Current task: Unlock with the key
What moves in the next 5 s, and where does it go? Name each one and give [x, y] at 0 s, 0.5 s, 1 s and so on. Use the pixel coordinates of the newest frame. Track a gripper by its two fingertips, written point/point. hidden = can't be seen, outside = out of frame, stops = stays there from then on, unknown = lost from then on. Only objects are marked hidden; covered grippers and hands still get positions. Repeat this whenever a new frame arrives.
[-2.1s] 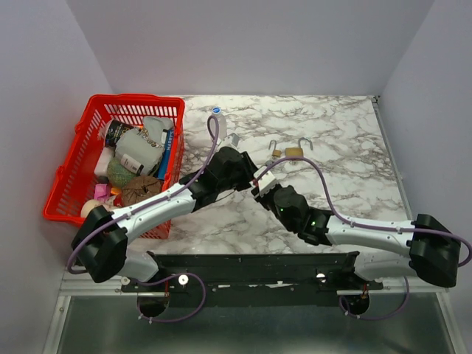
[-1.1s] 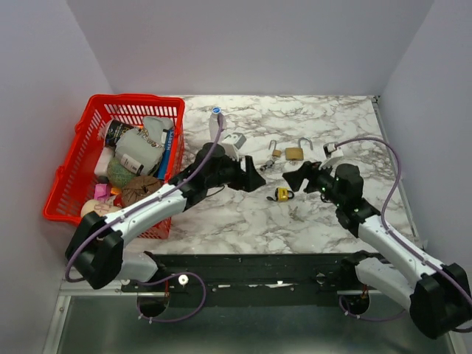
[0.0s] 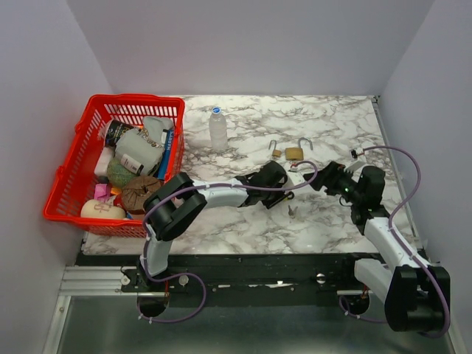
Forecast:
yellow padlock: [282, 194] [278, 198] [271, 202] [258, 208] [256, 217] [256, 219] [256, 219] [255, 220] [255, 220] [258, 224] [262, 233]
robot's left gripper: [274, 195]/[277, 201] [272, 203]/[272, 203] [264, 205]/[264, 205] [252, 216]/[252, 216] [250, 220]/[250, 220] [250, 223]/[250, 223] [249, 222]/[249, 222] [247, 222]/[247, 222] [237, 205]/[249, 216] [249, 219]/[257, 236] [259, 230]/[261, 237]
robot's right gripper: [305, 175]/[317, 178] [308, 176]/[320, 178] [283, 199]/[292, 189] [271, 212]/[278, 193] [266, 219]/[269, 203] [264, 220]/[265, 212] [263, 222]/[263, 213] [263, 221]/[263, 221] [264, 217]/[264, 217] [263, 220]/[263, 220] [267, 228]/[267, 228]

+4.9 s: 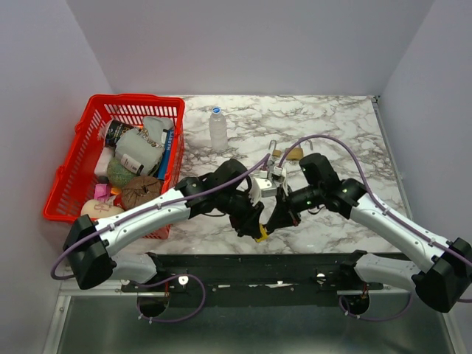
yellow padlock: [262, 233] [267, 234] [260, 222] [251, 205] [252, 201] hidden [249, 203] stops
robot's left gripper: [258, 230]/[261, 236] [263, 229]/[266, 234] [255, 217]/[260, 220] [244, 200]/[250, 200] [247, 201]/[252, 199] [238, 207]/[257, 205] [240, 188]/[262, 191] [240, 169]/[262, 174] [252, 174]/[272, 176] [261, 188]/[282, 191] [259, 187]/[279, 192]
robot's right gripper: [267, 227]/[267, 227] [267, 219]/[273, 211] [287, 192]/[299, 190] [287, 200]/[297, 200] [290, 206]/[301, 206] [287, 213]/[297, 212] [287, 211]/[297, 210] [290, 210]/[294, 210] [289, 205]/[289, 205] [284, 213]/[294, 212] [287, 215]/[293, 214]

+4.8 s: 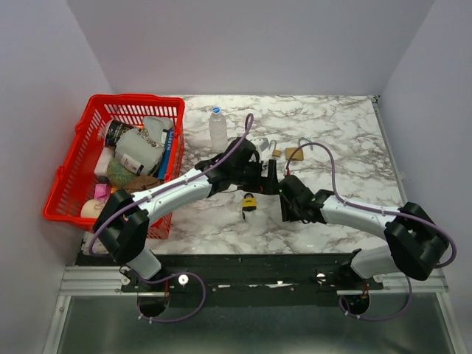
small silver keys: hidden hidden hidden hidden [276, 203] [274, 203] hidden hidden hidden [265, 209] [263, 206]
robot's left gripper: [261, 188]/[281, 191] [258, 187]/[278, 192] [255, 198]/[273, 199] [272, 198]/[277, 198] [276, 198]/[276, 198] [274, 198]/[274, 198] [272, 200]/[272, 200] [270, 197]/[270, 197] [268, 196]/[270, 196] [257, 190]/[267, 190] [246, 195]/[260, 207]
robot's right gripper: [284, 215]/[294, 214] [289, 215]/[289, 215] [283, 204]/[283, 204] [280, 202]/[280, 202] [278, 204]/[278, 204] [273, 209]/[282, 203] [269, 209]/[277, 202] [269, 202]/[272, 201] [270, 201]/[270, 201] [267, 207]/[267, 207] [266, 206]/[266, 206]

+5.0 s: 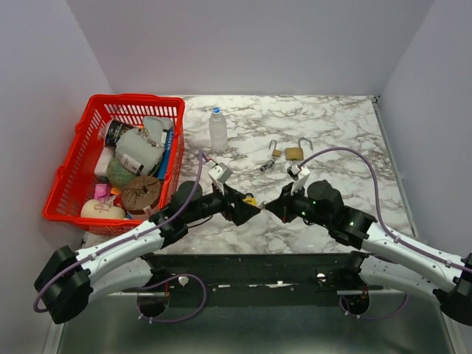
small silver keys: [263, 206] [262, 208] [261, 210] [263, 226] [263, 245] [255, 245] [253, 251] hidden hidden hidden hidden
robot's left gripper: [246, 195]/[260, 208] [256, 201]/[266, 216] [259, 211]/[261, 213] [262, 221]/[262, 221] [261, 254]/[261, 254] [253, 250]/[253, 250] [251, 254]/[251, 254] [251, 254]/[251, 255] [250, 255]/[250, 255] [247, 239]/[249, 245] [244, 207]/[252, 218]
robot's right gripper: [266, 206]/[266, 206] [263, 208]/[263, 208] [264, 207]/[264, 207] [265, 211]/[268, 208] [263, 231]/[266, 219] [260, 248]/[260, 236] [255, 253]/[254, 244] [252, 253]/[251, 247] [251, 254]/[250, 248] [250, 241]/[250, 241] [260, 212]/[260, 212]

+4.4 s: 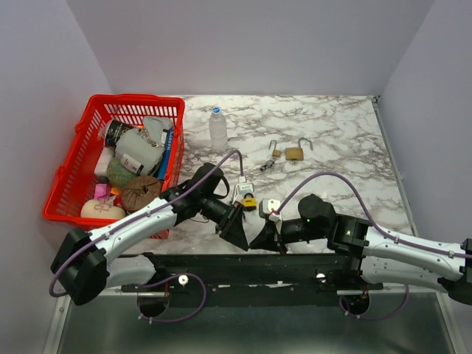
robot's left gripper: [248, 246]/[249, 248] [246, 208]/[253, 219] [245, 197]/[252, 200] [256, 196]/[261, 198] [259, 199]/[262, 200] [261, 200]/[262, 200] stops
robot's right gripper: [250, 246]/[250, 246] [258, 218]/[258, 218] [262, 207]/[262, 207] [262, 205]/[262, 205] [266, 203]/[266, 203] [266, 202]/[266, 202] [266, 203]/[266, 203] [264, 206]/[270, 200] [263, 208]/[268, 202] [264, 208]/[266, 205] [264, 209]/[265, 208]

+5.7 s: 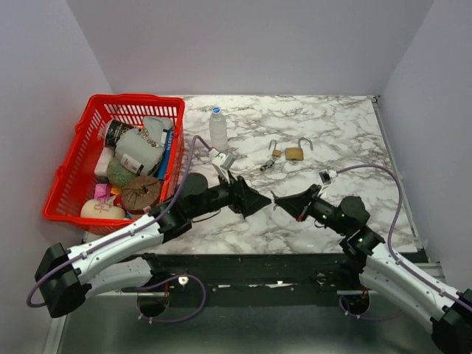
small silver keys: [274, 201] [296, 192] [298, 197] [285, 206] [273, 213] [265, 217] [267, 218] [265, 219] stops
robot's left gripper: [258, 192]/[271, 199] [248, 196]/[269, 200] [238, 201]/[258, 205] [244, 204]/[255, 205] [255, 208]/[266, 204] stops
robot's right gripper: [275, 201]/[275, 201] [299, 191]/[299, 191] [300, 197]/[300, 197] [296, 202]/[296, 202] [273, 212]/[273, 212] [264, 215]/[264, 215] [269, 218]/[269, 218] [266, 221]/[266, 221] [264, 219]/[264, 219] stops

